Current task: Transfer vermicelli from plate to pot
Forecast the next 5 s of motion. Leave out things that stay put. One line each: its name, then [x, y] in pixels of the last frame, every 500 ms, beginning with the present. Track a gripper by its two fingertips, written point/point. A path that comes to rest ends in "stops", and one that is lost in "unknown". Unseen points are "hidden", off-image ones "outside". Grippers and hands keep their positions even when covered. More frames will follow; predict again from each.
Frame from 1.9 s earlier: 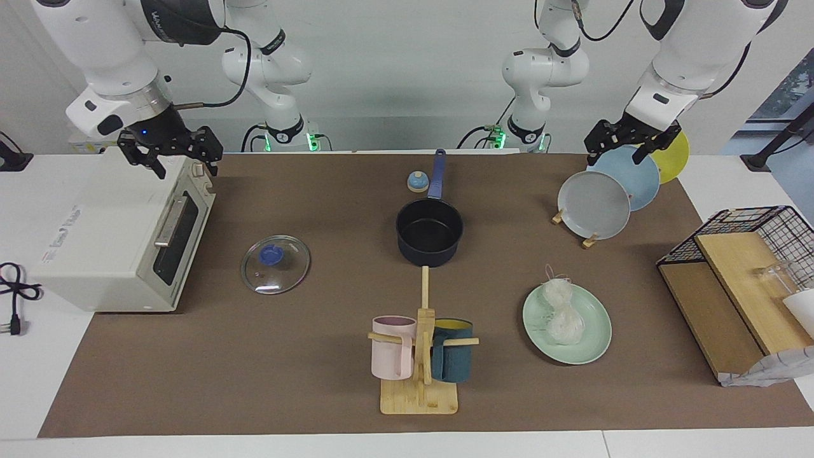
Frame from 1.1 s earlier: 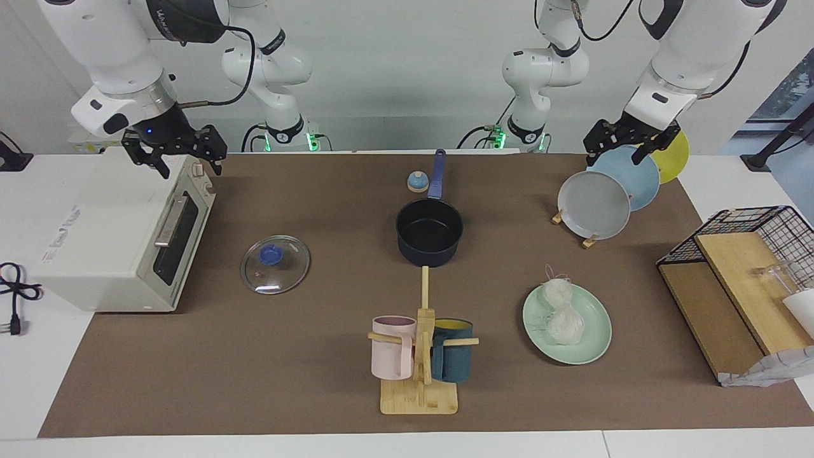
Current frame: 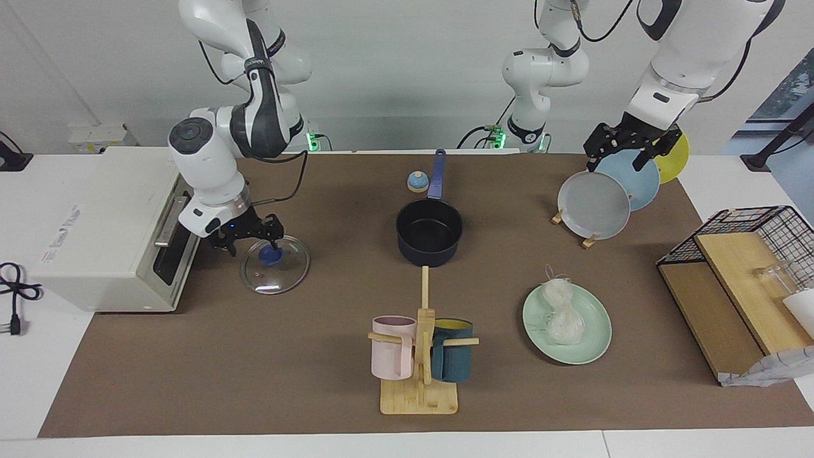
glass lid with blue knob: [276, 263] [276, 263] [276, 263] [276, 263] [275, 262] [273, 260] [274, 255] [281, 242] [288, 230] [297, 220] [305, 218]
white vermicelli bundle: [561, 312] [561, 312] [561, 312] [561, 312] [564, 312] [567, 312] [557, 304] [508, 273] [460, 243] [425, 224] [431, 232]
robot's left gripper: [594, 169]/[637, 167] [588, 189]/[630, 187] [571, 240]/[610, 238] [555, 282]/[592, 282] [549, 308]/[584, 309] [557, 312]/[573, 313] [568, 292]/[578, 293] [517, 214]/[528, 215] [424, 196]/[433, 196] [419, 216]/[427, 216] [429, 227]/[441, 227]
robot's right gripper: [237, 254]/[275, 248] [255, 259]/[291, 253] [257, 261]/[292, 255] [256, 260]/[290, 255] [261, 261]/[286, 257] [262, 260]/[286, 256] [257, 247]/[284, 242] [270, 220]/[298, 214] [277, 214]/[305, 208] [280, 213]/[308, 208] [288, 212]/[316, 207]

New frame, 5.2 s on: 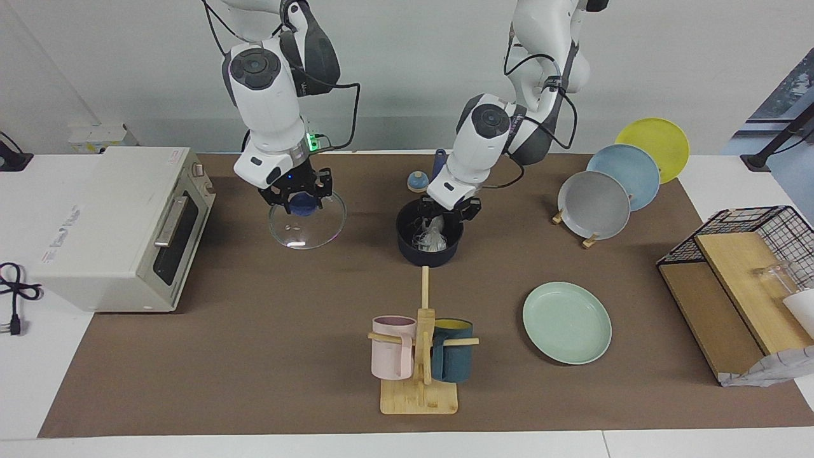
glass lid with blue knob: [307, 218] [348, 211] [411, 213] [428, 224] stops
robot's left gripper: [428, 227]/[452, 228] [490, 214]/[528, 212] [580, 212]/[620, 210] [581, 194]/[621, 191] [580, 179]/[620, 176] [577, 177]/[618, 174] stops
robot's right gripper: [290, 211]/[318, 207] [333, 203]/[361, 201] [410, 205]/[436, 206] [415, 216]/[440, 217] [420, 217]/[444, 218] [419, 218]/[443, 218] [419, 218]/[444, 218] [407, 221]/[443, 223] [323, 225]/[365, 227] [228, 169]/[275, 172] [193, 165]/[239, 166]

